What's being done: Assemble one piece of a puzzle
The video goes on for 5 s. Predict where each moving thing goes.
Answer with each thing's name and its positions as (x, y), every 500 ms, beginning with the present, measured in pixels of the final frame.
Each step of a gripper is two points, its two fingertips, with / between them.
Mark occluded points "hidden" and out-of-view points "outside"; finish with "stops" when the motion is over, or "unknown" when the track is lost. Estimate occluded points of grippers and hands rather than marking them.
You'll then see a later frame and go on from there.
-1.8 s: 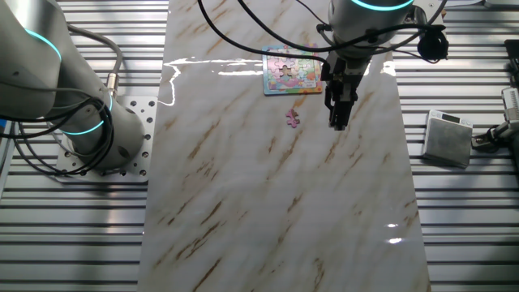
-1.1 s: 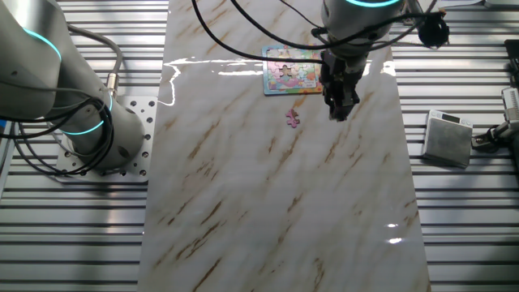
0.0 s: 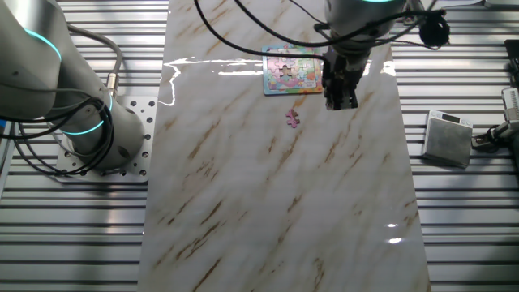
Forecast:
gripper: (330, 106)/(330, 106) (330, 106)/(330, 106) (330, 105)/(330, 105) (338, 114)/(338, 114) (343, 125)/(343, 125) (345, 120)/(345, 120) (343, 119)/(343, 119) (343, 118)/(343, 118) (333, 119)/(333, 119) (307, 121)/(307, 121) (294, 116)/(294, 116)

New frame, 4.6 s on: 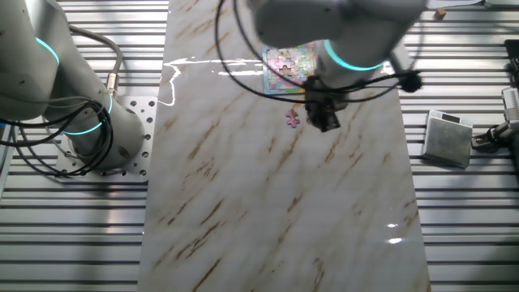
gripper: (307, 121)/(307, 121) (294, 116)/(294, 116) (293, 114)/(293, 114) (293, 114)/(293, 114) (293, 114)/(293, 114) (293, 114)/(293, 114) (287, 108)/(296, 115) (280, 107)/(302, 116) (282, 112)/(306, 113) (287, 114)/(311, 111) (288, 114)/(311, 112)

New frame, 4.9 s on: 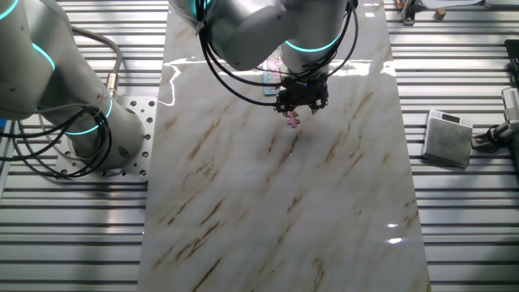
gripper: (288, 114)/(311, 112) (288, 113)/(311, 111) (287, 112)/(310, 110) (285, 113)/(308, 111) (282, 113)/(305, 111) (281, 114)/(304, 111) (280, 115)/(303, 112) (281, 115)/(299, 113) stops

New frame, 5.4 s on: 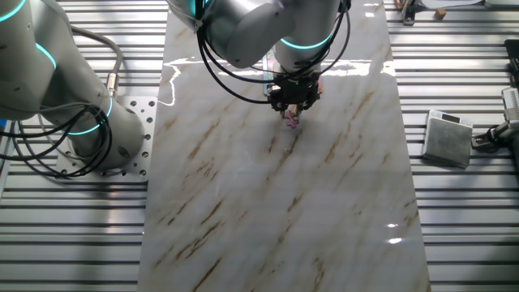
pink puzzle piece: (291, 119) (292, 119) (296, 114) (300, 99) stops
gripper: (284, 114)/(298, 113) (284, 114)/(298, 113) (294, 106)/(304, 106) (296, 95)/(307, 95) stops

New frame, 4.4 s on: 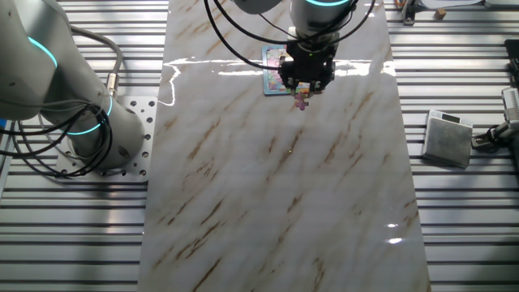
pink puzzle piece: (302, 101) (301, 98) (301, 95) (298, 86) (296, 77) (295, 73) (294, 70) (276, 71) (259, 73) stops
gripper: (296, 94)/(307, 95) (296, 94)/(307, 95) (296, 89)/(307, 91) (295, 77)/(305, 78) (292, 70)/(302, 72) (291, 66)/(301, 68) (290, 63)/(300, 65) (291, 64)/(299, 65) (295, 64)/(295, 64) stops

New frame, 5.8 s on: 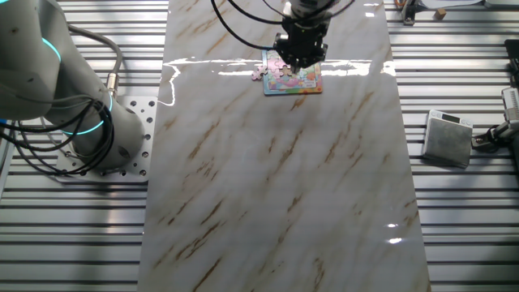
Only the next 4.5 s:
gripper: (295, 74)/(295, 74) (292, 76)/(292, 76) (280, 72)/(280, 72) (271, 70)/(271, 70) (270, 69)/(270, 69) (270, 69)/(270, 69) (266, 69)/(266, 69) (261, 69)/(261, 69) (259, 68)/(264, 70) (252, 63)/(271, 74)

